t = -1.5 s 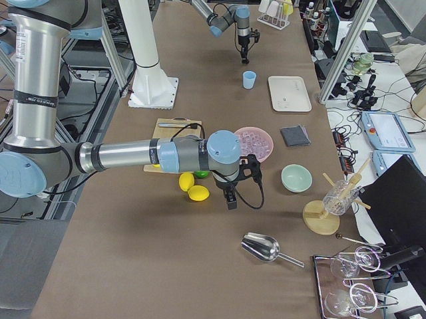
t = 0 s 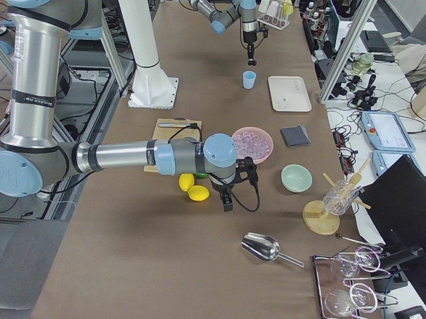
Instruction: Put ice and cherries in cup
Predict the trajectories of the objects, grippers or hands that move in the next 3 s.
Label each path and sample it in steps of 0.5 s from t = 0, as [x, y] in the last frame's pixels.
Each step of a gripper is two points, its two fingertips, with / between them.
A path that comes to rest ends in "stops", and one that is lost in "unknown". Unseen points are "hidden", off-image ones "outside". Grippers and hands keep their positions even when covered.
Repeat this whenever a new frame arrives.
right gripper: [249, 65]/[255, 65] [248, 68]/[251, 68] [251, 65]/[252, 65] [252, 51]/[254, 51] [251, 29]/[253, 29] [250, 7]/[252, 7] outside

